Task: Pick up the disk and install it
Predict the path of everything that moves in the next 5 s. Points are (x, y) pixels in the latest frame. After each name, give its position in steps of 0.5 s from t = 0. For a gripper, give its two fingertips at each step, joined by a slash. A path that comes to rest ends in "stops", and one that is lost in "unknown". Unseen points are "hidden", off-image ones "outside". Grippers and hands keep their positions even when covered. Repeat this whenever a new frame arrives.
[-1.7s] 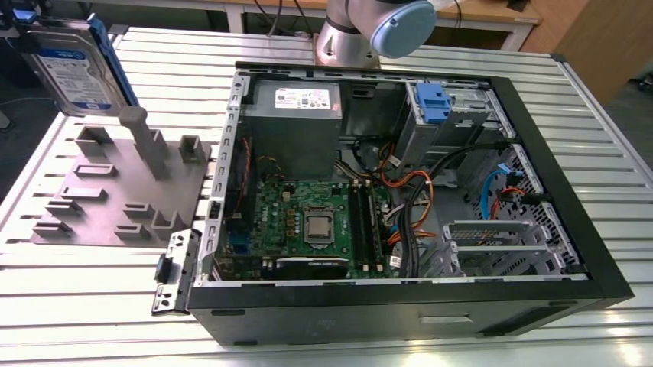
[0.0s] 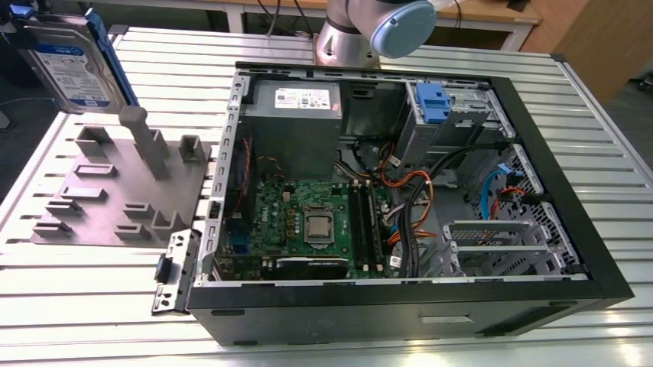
hard disk in blue caddy: (73, 63) (72, 60) (70, 57) (68, 54) (67, 52) (65, 50) (64, 49) (64, 47) (63, 46) stops
gripper: (44, 40)/(33, 52) (43, 38)/(32, 50) (38, 30)/(26, 42) (37, 29)/(25, 40) (36, 27)/(24, 39) (34, 25)/(23, 36) (33, 23)/(21, 35) (32, 21)/(20, 33) (32, 20)/(19, 31) stops

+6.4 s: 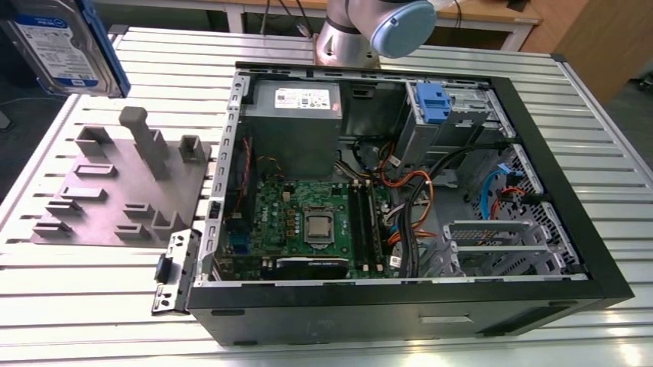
hard disk in blue caddy: (58, 39) (57, 37) (56, 36) (55, 33) (53, 29) (51, 25) (49, 21) (47, 18) (46, 17) stops
gripper: (26, 12)/(14, 23) (25, 10)/(13, 22) (24, 8)/(11, 20) (23, 7)/(10, 18) (22, 5)/(9, 16) outside outside outside outside stops

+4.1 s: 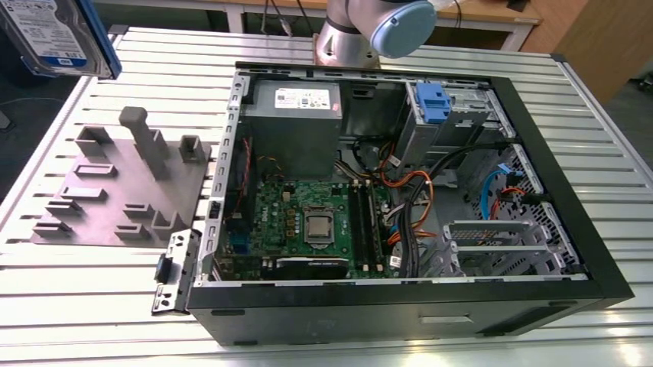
hard disk in blue caddy: (46, 16) (45, 15) (44, 13) (43, 11) (42, 10) (42, 8) (41, 7) (40, 5) stops

